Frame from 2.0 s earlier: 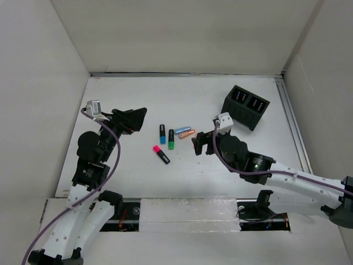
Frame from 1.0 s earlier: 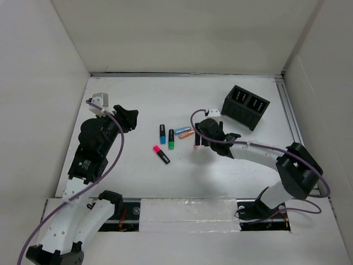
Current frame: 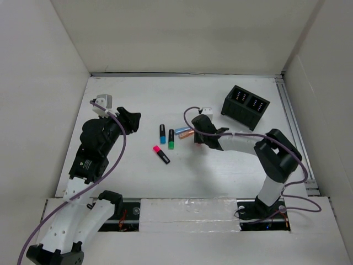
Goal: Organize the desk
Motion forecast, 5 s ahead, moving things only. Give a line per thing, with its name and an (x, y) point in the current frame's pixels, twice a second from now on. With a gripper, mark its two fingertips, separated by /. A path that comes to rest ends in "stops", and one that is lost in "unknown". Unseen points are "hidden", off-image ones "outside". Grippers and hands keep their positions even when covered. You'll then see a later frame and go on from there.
translucent orange mini pen: (187, 134) (187, 134) (187, 134) (187, 134) (187, 134) (187, 134) (186, 133) hidden (204, 117) hidden hidden
robot's right gripper: (197, 136)/(201, 136) (240, 76)/(244, 78) (241, 85)/(245, 86) (236, 86)/(243, 89) (190, 132)/(192, 132) (181, 136)/(194, 135) (180, 129)/(192, 129) (187, 132)/(193, 132) (198, 119)/(202, 119) (237, 79)/(241, 81) (241, 85)/(246, 87)

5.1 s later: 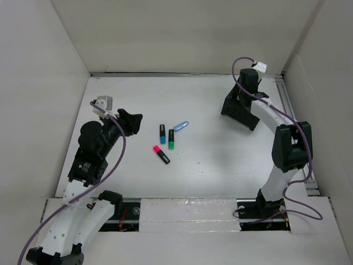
translucent blue mini pen: (181, 126) (181, 126) (181, 126) hidden hidden hidden (195, 118) hidden hidden hidden hidden
robot's right gripper: (239, 86)/(247, 89) (218, 93)/(218, 93) (178, 131)/(191, 129) (174, 127)/(186, 126) (183, 127)/(192, 126) (186, 121)/(198, 119) (194, 118)/(195, 118) (210, 95)/(214, 95) (241, 85)/(244, 86) (238, 89)/(247, 92) (205, 98)/(205, 98)

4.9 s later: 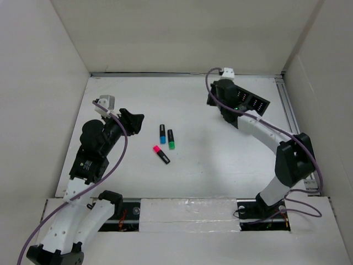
black highlighter with green cap: (171, 139) (170, 139) (169, 137) (169, 137) (174, 138) (214, 111) (258, 93) hidden hidden hidden hidden
robot's left gripper: (132, 114)/(143, 114) (132, 114)/(143, 114) (132, 114)/(143, 114) (133, 114)/(143, 114) (133, 114)/(143, 114) (132, 114)/(143, 114) (133, 114)/(143, 114) (133, 114)/(143, 114) (132, 114)/(144, 114) (130, 113)/(137, 113) (126, 113)/(135, 113)
robot's right gripper: (209, 94)/(209, 94) (170, 136)/(179, 133) (169, 135)/(176, 133) (166, 133)/(173, 130) (171, 133)/(174, 132) (212, 93)/(216, 93) (263, 86)/(267, 89) (263, 94)/(267, 97) (256, 88)/(260, 91) (168, 119)/(177, 117) (159, 131)/(167, 128)

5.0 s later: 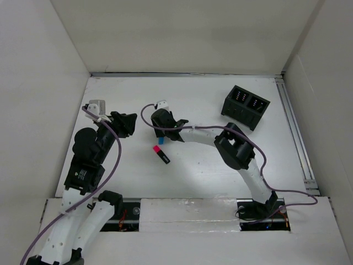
black highlighter with blue cap: (161, 134) (174, 127) (219, 97) hidden hidden hidden (259, 107) (259, 107) (259, 107) (259, 107) hidden
black highlighter with pink cap: (162, 155) (162, 155) (162, 155) (162, 155) (162, 155) (162, 155) (162, 155) (162, 155) (168, 149) (204, 102) hidden
robot's left gripper: (126, 113)/(135, 113) (120, 113)/(129, 113) (121, 113)/(131, 113) (121, 113)/(131, 112) (121, 113)/(131, 112) (122, 112)/(132, 112) (116, 113)/(129, 111) stops
robot's right gripper: (159, 130)/(167, 127) (165, 129)/(169, 128) (244, 80)/(248, 83) (270, 91)/(274, 94) (265, 92)/(269, 95) (250, 87)/(251, 88) (163, 127)/(170, 125) (152, 153)/(161, 147) (158, 150)/(161, 148) (223, 81)/(228, 83) (269, 86)/(273, 89)

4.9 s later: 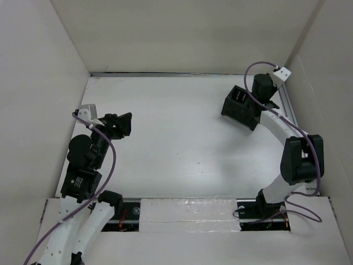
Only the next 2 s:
robot's right gripper: (267, 85)/(271, 88) (264, 94)/(268, 96) (246, 82)/(259, 89) (187, 110)/(187, 110) (176, 146)/(182, 142)

